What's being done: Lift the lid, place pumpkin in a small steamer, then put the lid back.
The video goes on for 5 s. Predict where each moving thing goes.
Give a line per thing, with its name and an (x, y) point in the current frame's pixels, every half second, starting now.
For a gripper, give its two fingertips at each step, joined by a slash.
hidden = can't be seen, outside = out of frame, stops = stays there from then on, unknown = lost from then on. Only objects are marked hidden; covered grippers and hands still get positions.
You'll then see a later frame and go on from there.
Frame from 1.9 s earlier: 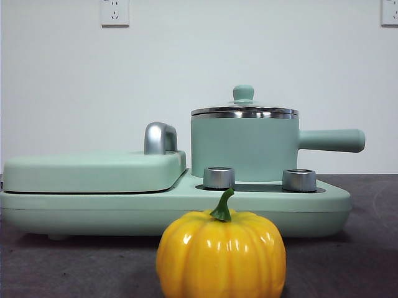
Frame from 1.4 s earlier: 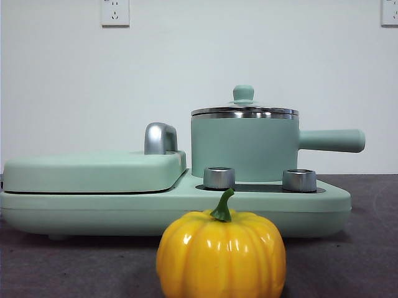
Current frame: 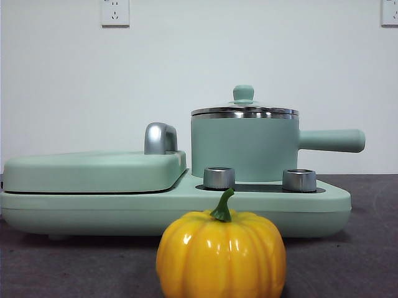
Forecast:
glass lid with green knob: (244, 104) (244, 104) (244, 104) (244, 104) (244, 104) (244, 104) (244, 104) (243, 101) (231, 59) (192, 14) (159, 3)
left gripper: outside outside (180, 37)/(221, 14) (215, 73)/(258, 50) (227, 91)/(265, 79) (235, 101)/(263, 98) (242, 101)/(257, 99) (240, 95)/(256, 93) (228, 49)/(244, 44) outside outside
right gripper: outside outside outside outside outside outside outside outside outside (305, 0)/(364, 2) (223, 29)/(296, 70)

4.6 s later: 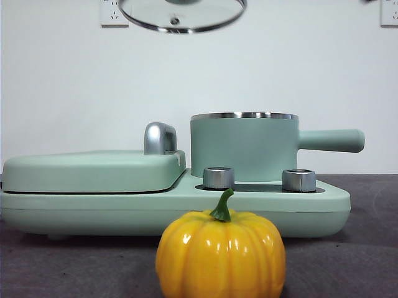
glass lid with green knob: (182, 7) (153, 2) (115, 1) (100, 1) (86, 1) (76, 1) (75, 1) (74, 1) (74, 1) (74, 1) (84, 3)
yellow pumpkin: (221, 255) (221, 255) (221, 255) (220, 255) (217, 217) (224, 121) (240, 96) hidden hidden hidden hidden
right gripper: (305, 0)/(364, 2) (200, 37)/(277, 90) (151, 172)/(258, 192) (151, 246)/(266, 241) (154, 246)/(267, 234) (176, 129)/(263, 137) (211, 102)/(265, 107) (211, 135)/(262, 139) (210, 149)/(261, 153) (205, 124)/(255, 129) (240, 34)/(288, 45)

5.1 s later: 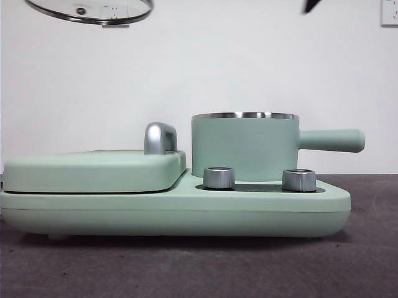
glass lid with green knob: (89, 4) (150, 25) (206, 42) (233, 59) (241, 84) (245, 90) (246, 98) (244, 103) stops
left gripper: outside (153, 12)/(168, 5) (205, 32)/(218, 26) (231, 48)/(244, 43) (240, 73)/(253, 69) (243, 78)/(256, 75) (245, 87)/(258, 85) (243, 94)/(256, 92) (244, 98)/(257, 95) (241, 102)/(262, 101) (232, 88)/(264, 79)

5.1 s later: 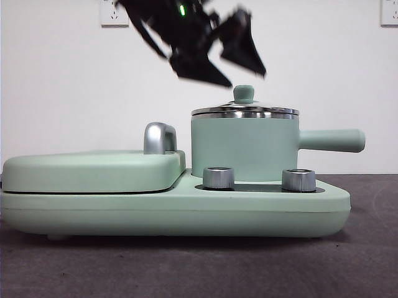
left gripper: (231, 86)/(264, 76) (204, 36)/(239, 11) outside outside outside outside outside outside outside outside outside

